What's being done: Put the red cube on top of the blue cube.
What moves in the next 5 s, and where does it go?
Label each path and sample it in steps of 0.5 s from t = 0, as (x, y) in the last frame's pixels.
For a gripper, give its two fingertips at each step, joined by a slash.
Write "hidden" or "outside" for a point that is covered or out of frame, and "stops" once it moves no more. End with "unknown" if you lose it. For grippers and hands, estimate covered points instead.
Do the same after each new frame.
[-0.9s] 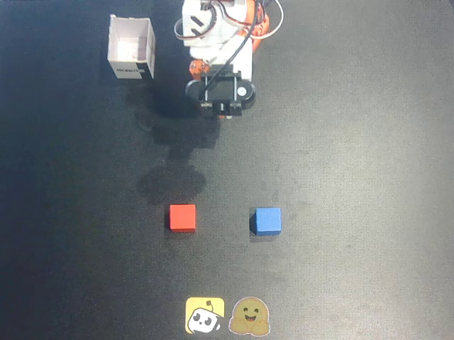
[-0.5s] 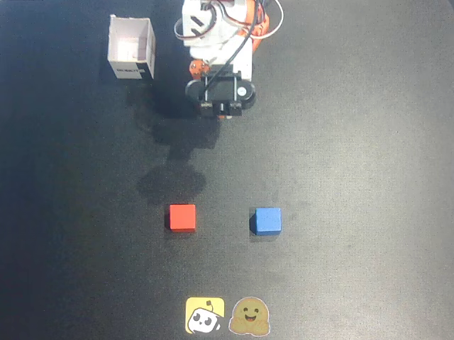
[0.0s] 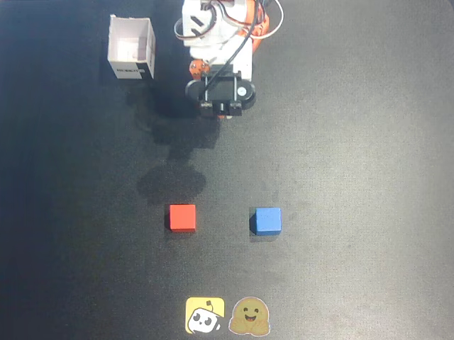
red cube: (182, 218) (182, 218) (182, 218) (182, 218) (182, 218) (182, 218) (182, 218) (182, 218) (182, 218) (187, 219) (207, 228)
gripper: (218, 122)/(218, 122) (218, 122)/(218, 122) (218, 122)/(218, 122) (218, 122)/(218, 122) (218, 122)/(218, 121) (215, 145)/(216, 136) (200, 192)/(207, 158) (197, 225)/(205, 188) (199, 234)/(206, 197) (194, 232)/(197, 214) (193, 229)/(196, 212)

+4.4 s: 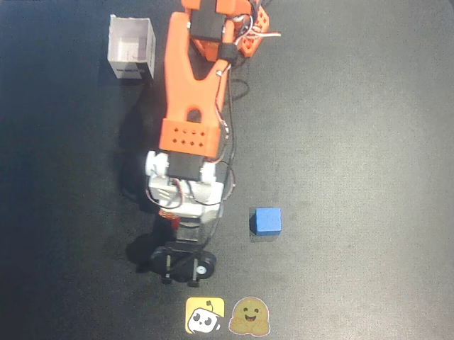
red cube: (183, 217) (203, 226) (223, 235) (241, 240) (252, 231) (263, 222) (268, 217) (271, 217) stops
gripper: (195, 232)/(199, 208) (195, 229)/(198, 212) (202, 237)/(205, 219) (251, 264)/(251, 246) (272, 257)/(270, 239) (272, 232)/(270, 214) (276, 226)/(274, 209) (280, 225)/(277, 208) (282, 228)/(279, 208) (282, 228)/(277, 197) (285, 224)/(281, 198)

